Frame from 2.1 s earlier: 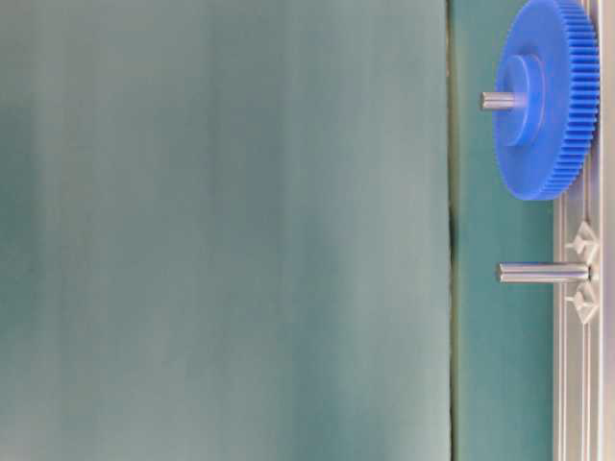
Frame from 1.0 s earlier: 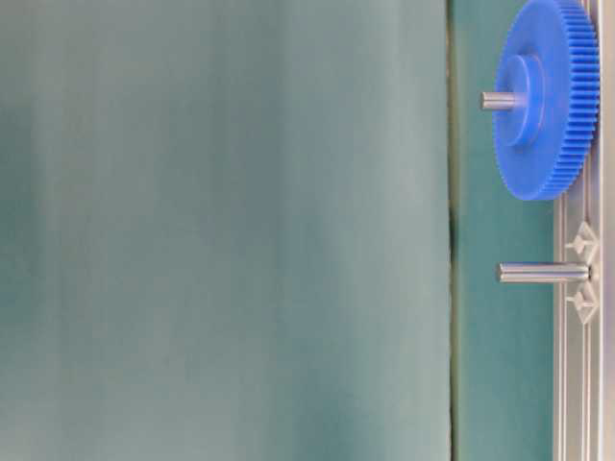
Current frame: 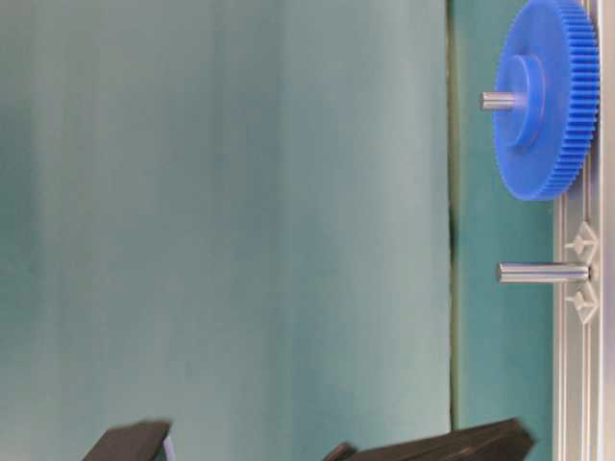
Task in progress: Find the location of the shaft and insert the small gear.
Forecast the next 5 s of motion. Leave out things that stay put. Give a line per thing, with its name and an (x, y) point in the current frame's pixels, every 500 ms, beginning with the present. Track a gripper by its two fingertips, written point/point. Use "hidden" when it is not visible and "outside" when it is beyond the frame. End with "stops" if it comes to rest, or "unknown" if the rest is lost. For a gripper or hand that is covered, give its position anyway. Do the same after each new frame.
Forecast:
black robot gripper: (531, 437)/(520, 425) (589, 393)/(581, 381) (613, 367)/(611, 355) outside outside outside outside outside outside outside outside

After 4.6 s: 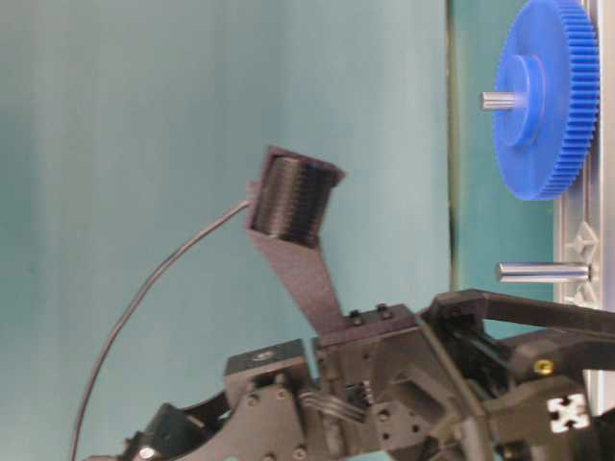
small blue gear: hidden hidden hidden hidden hidden hidden (602, 343) (537, 324) (442, 298) (402, 284) (412, 281)
black robot gripper: outside outside outside outside outside outside (613, 359)/(571, 315) (536, 338)/(500, 299) (431, 307)/(407, 277) (392, 291)/(373, 265) (404, 287)/(384, 262)

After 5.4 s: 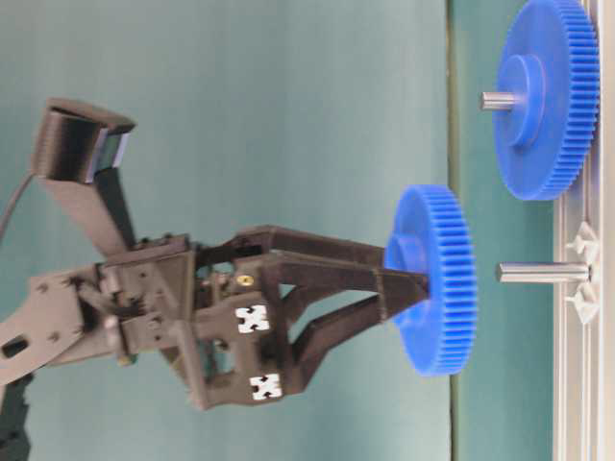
small blue gear: (433, 279) (446, 273) (464, 272) (483, 271) (498, 270) stops
black robot gripper: (428, 286)/(405, 261) (442, 278)/(421, 256) (461, 275)/(438, 253) (481, 271)/(456, 251) (497, 269)/(470, 250) (496, 277)/(468, 256) stops

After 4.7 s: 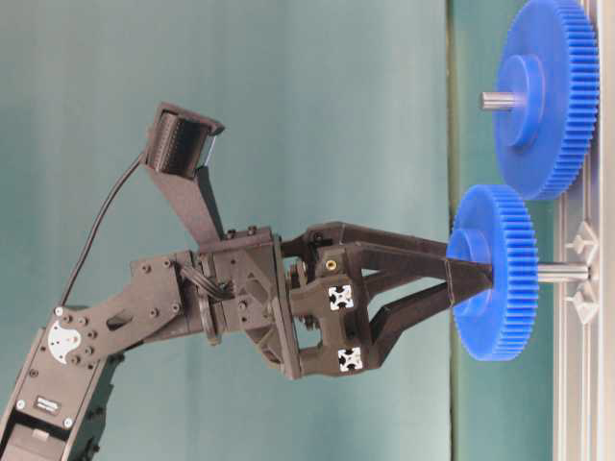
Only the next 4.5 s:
small blue gear: (494, 273) (495, 273) (496, 273) (497, 273) (525, 273) (554, 273) (566, 273) stops
black robot gripper: (492, 276)/(467, 256) (493, 276)/(467, 256) (494, 273)/(467, 255) (496, 270)/(468, 254) (476, 272)/(447, 254) (457, 274)/(425, 254) (439, 281)/(409, 259) (414, 284)/(386, 262) (401, 282)/(375, 261) (401, 282)/(375, 261)

